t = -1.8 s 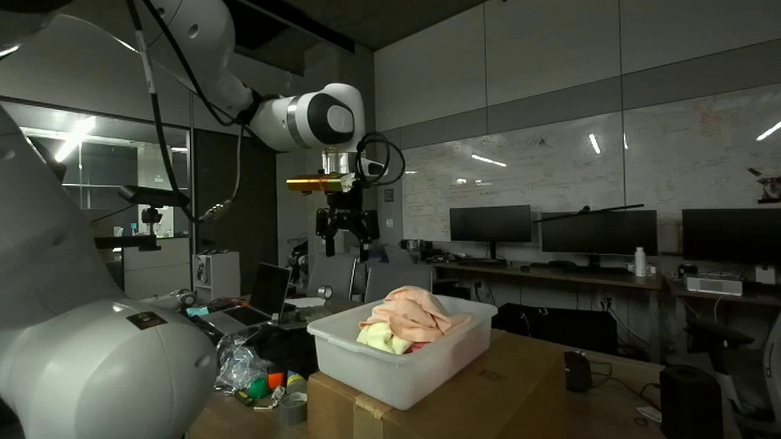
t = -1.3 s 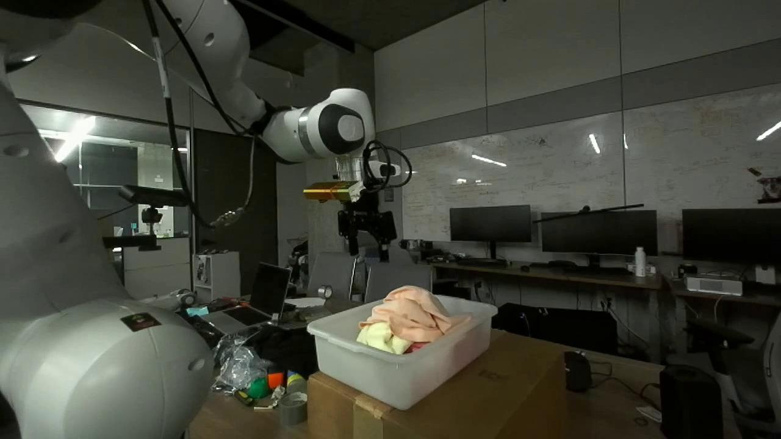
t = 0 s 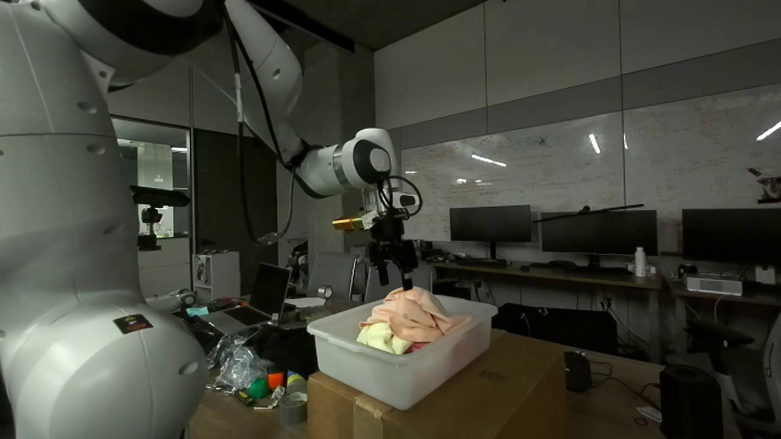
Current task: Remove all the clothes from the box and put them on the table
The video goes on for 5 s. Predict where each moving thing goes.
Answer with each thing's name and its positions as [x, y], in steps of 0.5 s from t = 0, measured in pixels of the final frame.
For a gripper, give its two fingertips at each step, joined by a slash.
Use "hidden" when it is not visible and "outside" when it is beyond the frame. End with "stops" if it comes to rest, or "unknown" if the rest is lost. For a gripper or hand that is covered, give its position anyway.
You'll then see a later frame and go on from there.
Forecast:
peach cloth: [415, 317] [415, 317] [415, 317] [415, 317] [414, 318] [414, 305] [414, 287] [420, 238] [387, 229] [332, 257] [290, 397]
gripper: [409, 289]/[386, 285] [421, 302]/[399, 296] [422, 306]/[396, 301] [420, 311]/[393, 307] [415, 317]/[400, 314] [410, 303]/[408, 303] [416, 257]/[413, 257] [417, 198]/[415, 198] [383, 193]/[381, 194] [332, 222]/[329, 222] [311, 246]/[298, 249]

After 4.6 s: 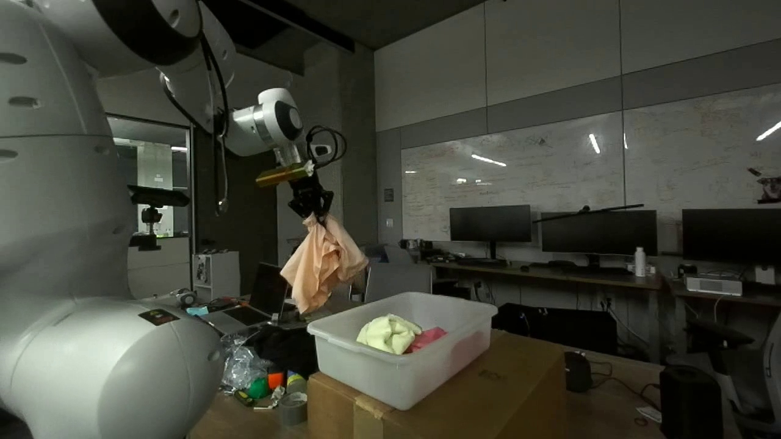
peach cloth: [321, 262] [284, 420] stops
gripper: [324, 228]/[321, 228] [311, 247]/[294, 251] [341, 241]/[310, 251] [381, 254]/[351, 260] [378, 284]/[353, 279] [363, 294]/[347, 284] [356, 304]/[349, 295] [356, 313]/[359, 303] [368, 325]/[374, 316] [369, 328]/[376, 319] [378, 331]/[383, 322]

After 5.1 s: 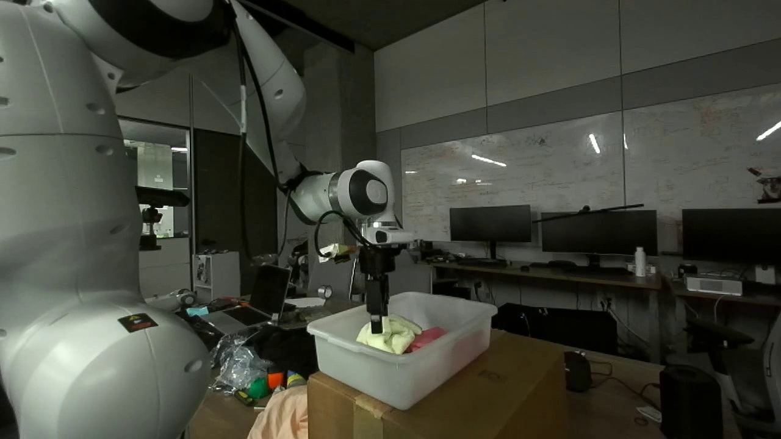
pale yellow cloth: [388, 337] [388, 337] [388, 337] [389, 333] [395, 310] [405, 276] [397, 247] [360, 238] [312, 305] [292, 402] [289, 417]
gripper: [379, 333]/[384, 323] [378, 341]/[382, 331] [380, 344]/[382, 339] [383, 338]/[384, 337] [396, 302]/[397, 301] [405, 252]/[405, 251] [402, 223]/[401, 223] [355, 214]/[354, 214] [319, 232]/[312, 231] [324, 241]/[300, 243] [376, 246]/[350, 249]

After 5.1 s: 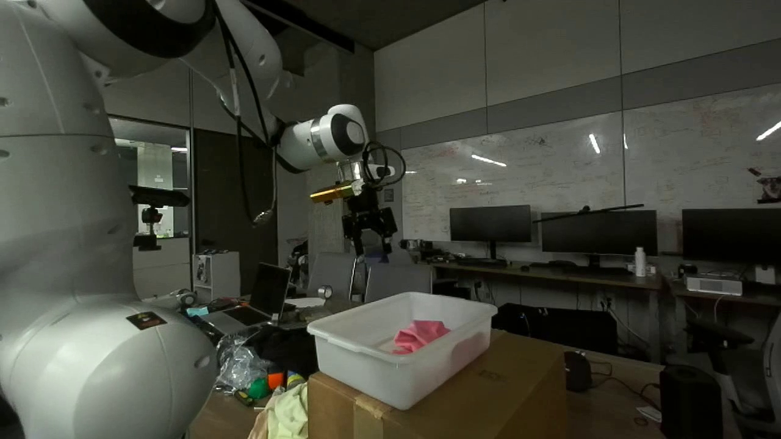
pink cloth: [427, 341] [427, 341] [427, 341] [427, 341] [427, 341] [427, 342] [426, 342] [425, 341] [423, 335] [423, 296] [416, 255]
gripper: [388, 253]/[362, 255] [407, 284]/[383, 282] [409, 307]/[388, 299] [410, 322]/[392, 310] [421, 333]/[402, 320] [436, 343]/[415, 332] [438, 348]/[419, 339] [432, 351]/[425, 347] [431, 337]/[429, 336] [434, 273]/[433, 272] [426, 208]/[424, 207]

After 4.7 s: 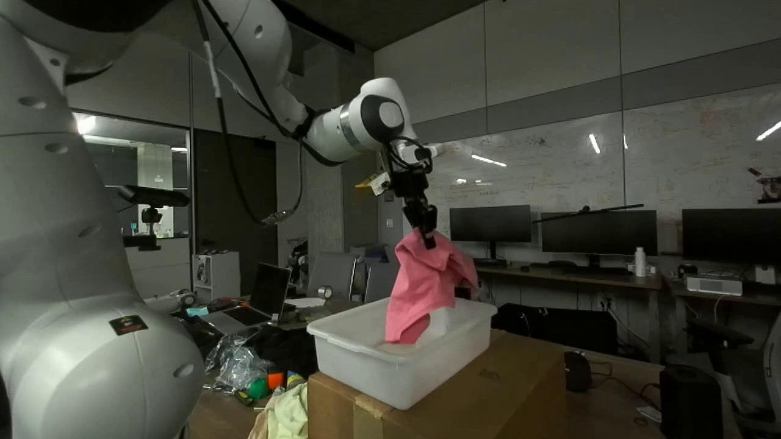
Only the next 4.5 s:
pink cloth: [423, 279] [412, 243] [362, 246] [308, 284] [281, 416] stops
gripper: [433, 248]/[431, 247] [419, 200]/[417, 199] [360, 211]/[358, 211] [314, 229]/[311, 229] [316, 245]/[295, 248] [367, 236]/[337, 248] [379, 245]/[346, 256] [377, 240]/[344, 249] [385, 239]/[355, 245] unknown

